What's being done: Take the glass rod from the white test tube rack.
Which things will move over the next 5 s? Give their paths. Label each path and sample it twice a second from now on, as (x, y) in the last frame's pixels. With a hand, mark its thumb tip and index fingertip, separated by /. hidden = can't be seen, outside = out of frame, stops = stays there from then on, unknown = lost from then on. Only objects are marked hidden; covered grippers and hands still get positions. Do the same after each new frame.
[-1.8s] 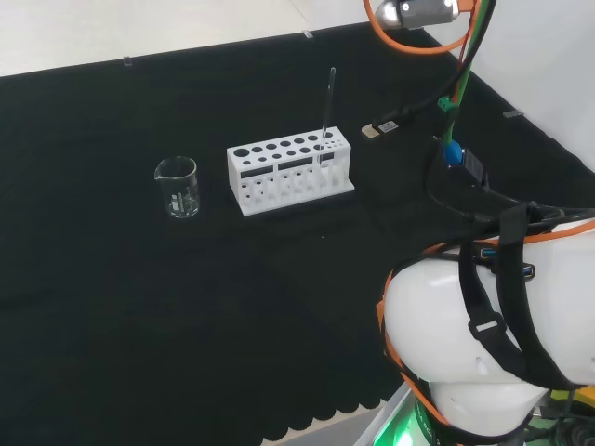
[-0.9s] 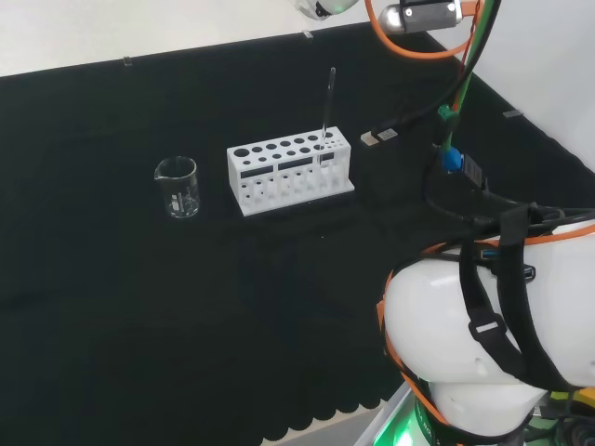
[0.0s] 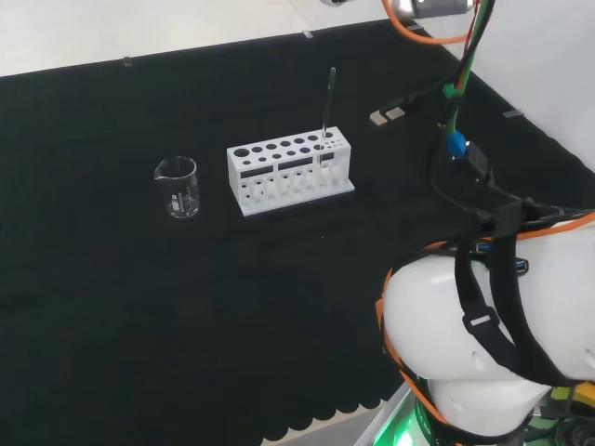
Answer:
five-fingered robot hand: (326, 0)/(336, 0) outside outside outside outside outside (344, 8)/(351, 0) (342, 14)/(350, 0) (338, 24)/(346, 0) (332, 33)/(341, 3) (319, 41)/(328, 14)

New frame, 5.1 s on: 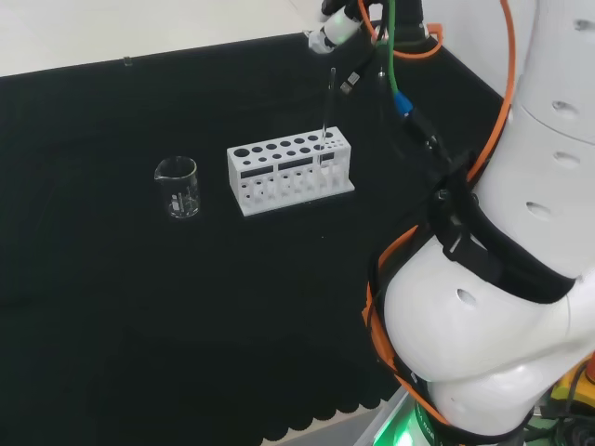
five-fingered robot hand: (314, 44)/(324, 17) (315, 60)/(320, 37) (316, 72)/(320, 53) (319, 79)/(321, 62) (322, 87)/(323, 70) (330, 92)/(329, 76) (332, 90)/(330, 76) (329, 88)/(327, 75) (326, 91)/(324, 80) (321, 91)/(318, 80) (317, 90)/(315, 79)

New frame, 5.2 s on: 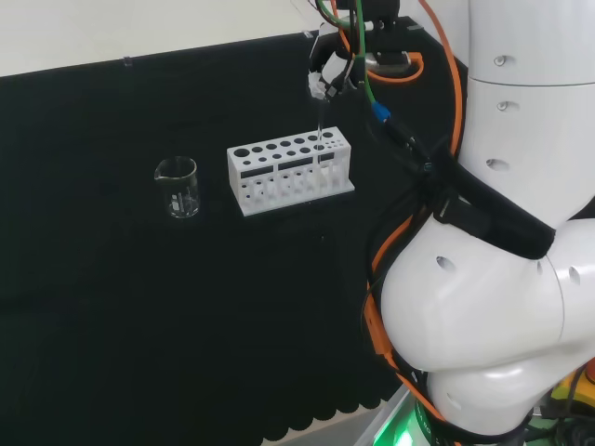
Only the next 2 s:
clear glass rod: (320, 127) (324, 127) (322, 118) (325, 102) (335, 74)
five-fingered robot hand: (316, 90)/(314, 79) (320, 87)/(318, 77) (319, 82)/(315, 71) (324, 71)/(317, 62) (337, 51)/(326, 47)

